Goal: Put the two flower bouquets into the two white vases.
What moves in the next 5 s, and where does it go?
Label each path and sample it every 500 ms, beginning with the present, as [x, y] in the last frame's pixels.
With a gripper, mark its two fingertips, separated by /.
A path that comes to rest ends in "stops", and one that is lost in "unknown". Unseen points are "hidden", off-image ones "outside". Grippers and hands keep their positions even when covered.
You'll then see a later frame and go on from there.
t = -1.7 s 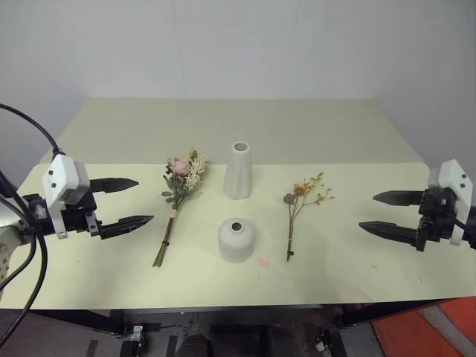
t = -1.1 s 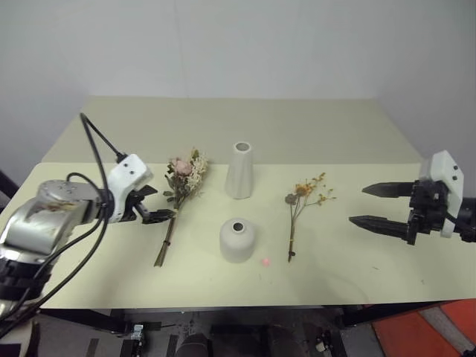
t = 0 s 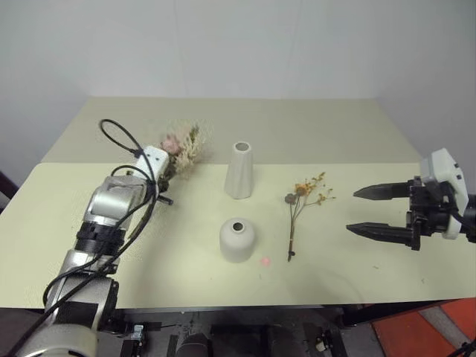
pink and white flower bouquet: [170, 170] [185, 62] [224, 23] [242, 29] [246, 33] [248, 33] [248, 32] [249, 30] [252, 32] [255, 44] [251, 63]
left gripper: [168, 173]/[172, 176] [194, 84]/[199, 87] [234, 49]/[240, 52] [251, 54]/[257, 57] [256, 58]/[262, 60] [257, 58]/[263, 60] [257, 56]/[263, 59] [257, 54]/[263, 57] [259, 56]/[265, 59] [260, 69]/[266, 72] [254, 90]/[262, 95]
right gripper: [353, 194]/[346, 227] [355, 199]/[348, 231] [358, 202]/[350, 236] [360, 206]/[351, 241] [362, 209]/[352, 243] [362, 210]/[351, 245] [367, 198]/[353, 231] [372, 184]/[355, 213] [379, 174]/[359, 203] [381, 174]/[362, 203] [382, 176]/[364, 205]

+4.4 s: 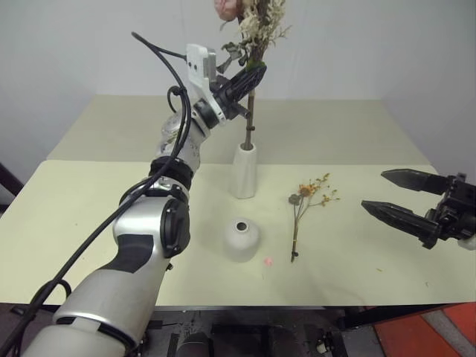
pink and white flower bouquet: [255, 40] [253, 61] [243, 73] [238, 94] [236, 97] [232, 96] [228, 97] stops
yellow and orange flower bouquet: [300, 208] [300, 208] [300, 208] [300, 208] [300, 208] [298, 208] [278, 202] [319, 151] [297, 91] [254, 113] [238, 137]
left gripper: [261, 64]/[266, 67] [257, 90]/[263, 93] [242, 91]/[259, 105] [188, 126]/[201, 152] [178, 164]/[179, 200] [180, 180]/[177, 219] [181, 181]/[179, 221] [184, 177]/[182, 216] [192, 181]/[187, 217] [187, 193]/[181, 228] [185, 196]/[179, 232]
right gripper: [381, 174]/[361, 202] [382, 176]/[364, 205] [382, 176]/[364, 205] [369, 183]/[349, 205] [317, 207]/[309, 213] [289, 220]/[280, 225] [274, 224]/[268, 228] [303, 188]/[300, 191] [271, 164]/[269, 169] [242, 185]/[239, 189] [233, 198]/[230, 202]

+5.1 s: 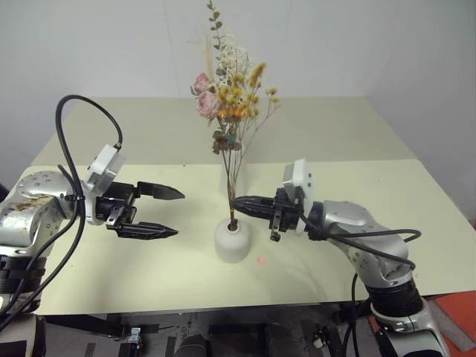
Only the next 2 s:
yellow and orange flower bouquet: [236, 141] [231, 156] [227, 175] [220, 188] [220, 190]
left gripper: [185, 196]/[178, 232] [184, 196]/[178, 232] [183, 195]/[178, 231] [181, 194]/[178, 228] [173, 190]/[173, 225]
right gripper: [233, 200]/[230, 205] [230, 207]/[227, 211] [263, 208]/[255, 232] [324, 195]/[312, 220] [344, 190]/[331, 214]

